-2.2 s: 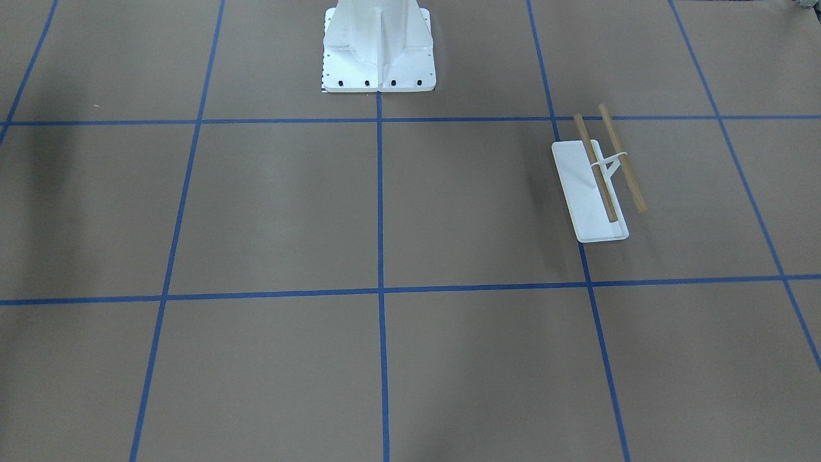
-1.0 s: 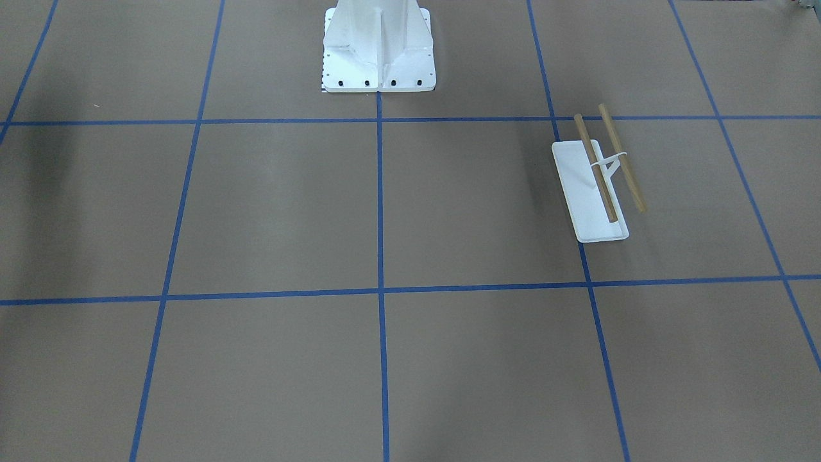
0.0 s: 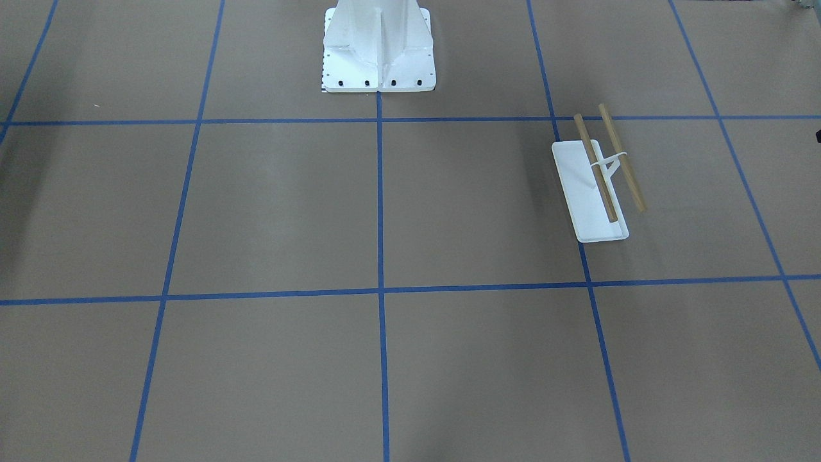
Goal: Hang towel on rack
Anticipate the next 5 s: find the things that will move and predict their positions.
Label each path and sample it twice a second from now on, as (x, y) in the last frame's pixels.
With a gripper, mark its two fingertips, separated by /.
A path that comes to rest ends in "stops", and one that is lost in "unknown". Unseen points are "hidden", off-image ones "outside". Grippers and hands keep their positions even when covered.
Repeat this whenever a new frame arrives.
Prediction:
blue towel: hidden hidden hidden hidden hidden hidden hidden hidden hidden (51, 296) (127, 274)
robot's left gripper: outside/(819, 141) outside/(819, 142) outside/(819, 141) outside/(819, 141) outside/(819, 141) outside/(819, 142) outside/(819, 142) outside/(818, 141) outside/(799, 139) (818, 165)/(786, 154) (774, 191)/(749, 194)
robot's right gripper: outside outside outside outside outside outside outside outside outside outside (140, 260)/(139, 259)

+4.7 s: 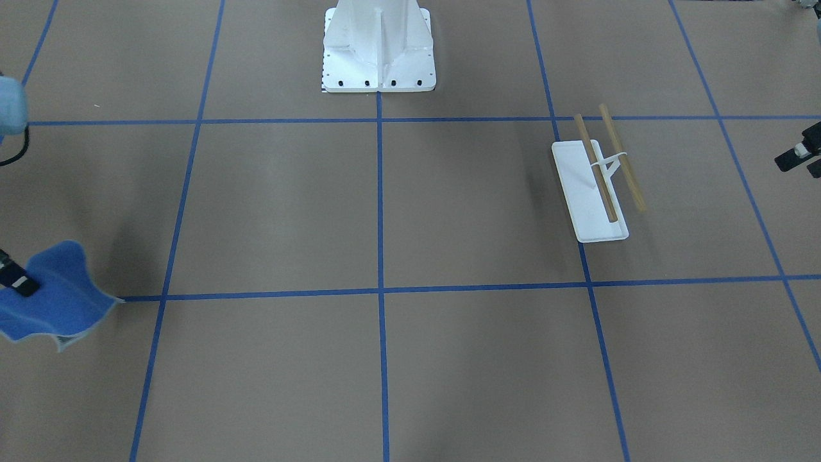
blue towel: (51, 296) (164, 263) (255, 237) (283, 231) (303, 232) (321, 235) (337, 235) (347, 231) (348, 227) (369, 225) (406, 226)
robot's left gripper: (809, 174)/(780, 167) (757, 193)/(734, 200) (686, 190)/(663, 198) (585, 205)/(558, 210) (473, 183)/(464, 212) (419, 175)/(434, 218) (395, 168)/(417, 211) (381, 165)/(404, 207) (380, 174)/(395, 203) (387, 189)/(388, 190) (411, 193)/(411, 193)
robot's right gripper: (31, 289)/(30, 288) (177, 247)/(176, 246) (252, 222)/(252, 220) (280, 213)/(279, 212) (307, 210)/(307, 209) (319, 215)/(319, 213) (330, 213)/(330, 212) (343, 206)/(343, 205) (349, 202)/(349, 201) (347, 203)/(347, 202) (328, 212)/(327, 192)

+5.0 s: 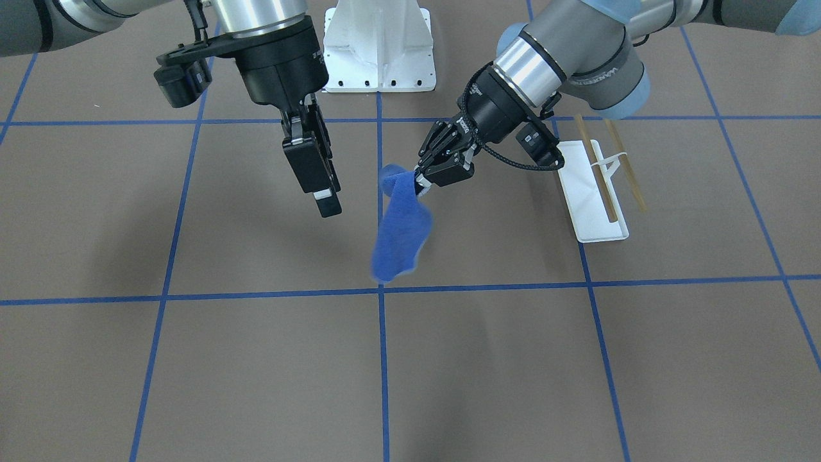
blue towel: (402, 226) (447, 232) (482, 222) (508, 201) (544, 191) (579, 181) (594, 176) (609, 171) (620, 170) (625, 170) (628, 171)
robot's left gripper: (406, 193)/(406, 193) (455, 192)/(455, 192) (502, 196)/(501, 196) (530, 186)/(529, 186) (561, 169)/(560, 169) (599, 157)/(598, 156) (631, 145)/(630, 145) (655, 153)/(654, 153) (677, 155)/(676, 155) (683, 154)/(682, 154) (686, 156)/(684, 155)
robot's right gripper: (332, 212)/(331, 193) (298, 211)/(295, 178) (291, 220)/(285, 188) (282, 226)/(271, 196) (274, 231)/(262, 201) (273, 232)/(261, 202) (270, 238)/(258, 208) stops

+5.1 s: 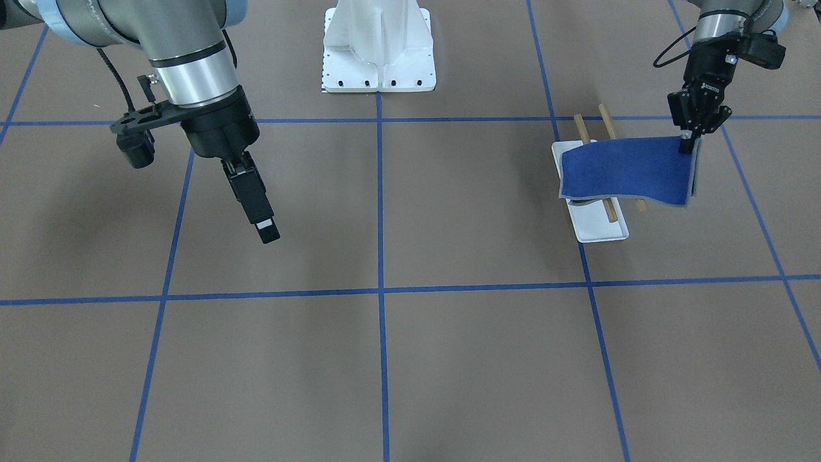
blue towel: (629, 171) (618, 172) (607, 173) stops
robot's left gripper: (687, 156)/(684, 155) (690, 157)/(686, 156) (701, 160)/(683, 155) (705, 158)/(670, 148) (719, 193)/(674, 187) (803, 241)/(745, 239) outside/(813, 237) outside/(819, 208) outside/(814, 189) outside/(810, 180) outside/(800, 173)
robot's right gripper: (272, 239)/(259, 209) (271, 239)/(259, 210) (270, 240)/(257, 211) (245, 248)/(228, 219) (186, 263)/(154, 238) (126, 266)/(83, 246) (9, 247)/outside outside outside outside outside

